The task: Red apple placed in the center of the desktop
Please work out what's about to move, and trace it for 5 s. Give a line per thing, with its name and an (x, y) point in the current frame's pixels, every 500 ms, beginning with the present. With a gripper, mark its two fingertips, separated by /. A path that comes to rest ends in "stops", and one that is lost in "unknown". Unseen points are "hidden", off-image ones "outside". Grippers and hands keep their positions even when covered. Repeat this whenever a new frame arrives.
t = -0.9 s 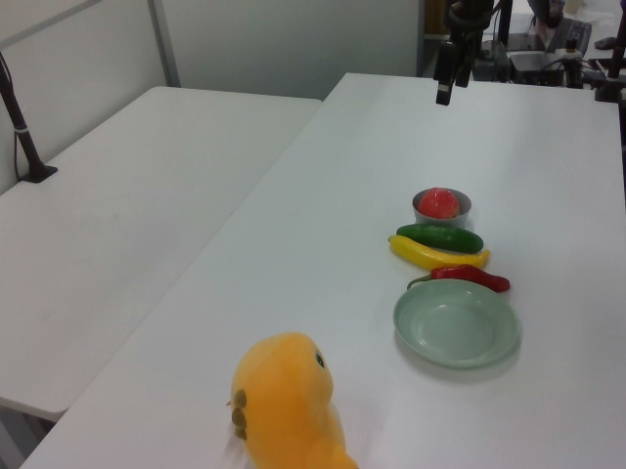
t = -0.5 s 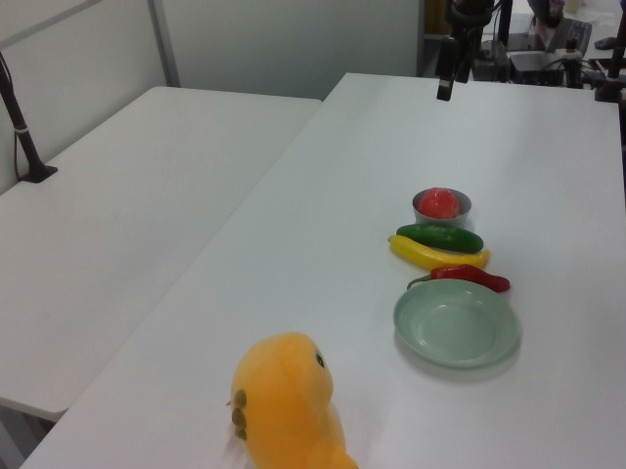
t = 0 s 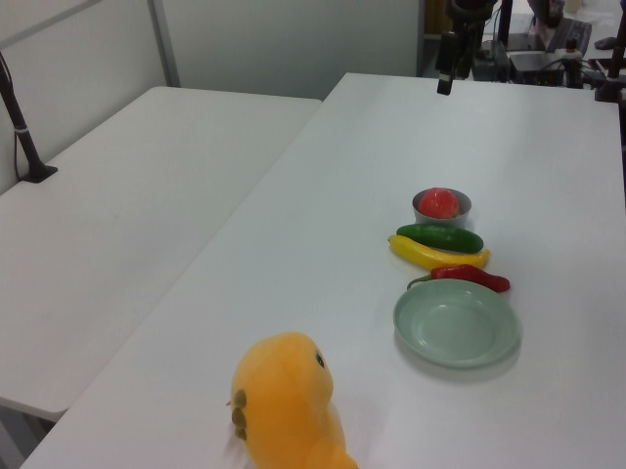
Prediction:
red apple: (439, 207) (439, 207) (439, 207) (439, 207) (439, 207) (439, 207) (439, 207) (439, 207) (438, 206) (449, 183) (408, 167)
gripper: (461, 77)/(443, 93) (462, 95)/(444, 111) (427, 136)/(407, 153) (440, 150)/(421, 168) (460, 167)/(443, 189) (456, 177)/(439, 200) (450, 187)/(434, 210) (444, 192)/(429, 215) (441, 195)/(429, 213) (454, 173)/(444, 192) (416, 148)/(407, 167)

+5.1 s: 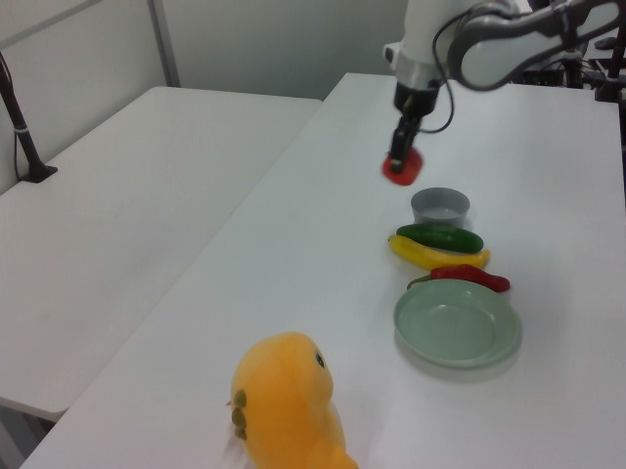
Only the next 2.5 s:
red apple: (402, 166) (350, 219) (337, 225) (325, 227) stops
gripper: (408, 151)/(398, 169) (354, 205)/(342, 224) (345, 209)/(332, 233) (344, 202)/(330, 229) (382, 178)/(367, 208) (426, 136)/(411, 162)

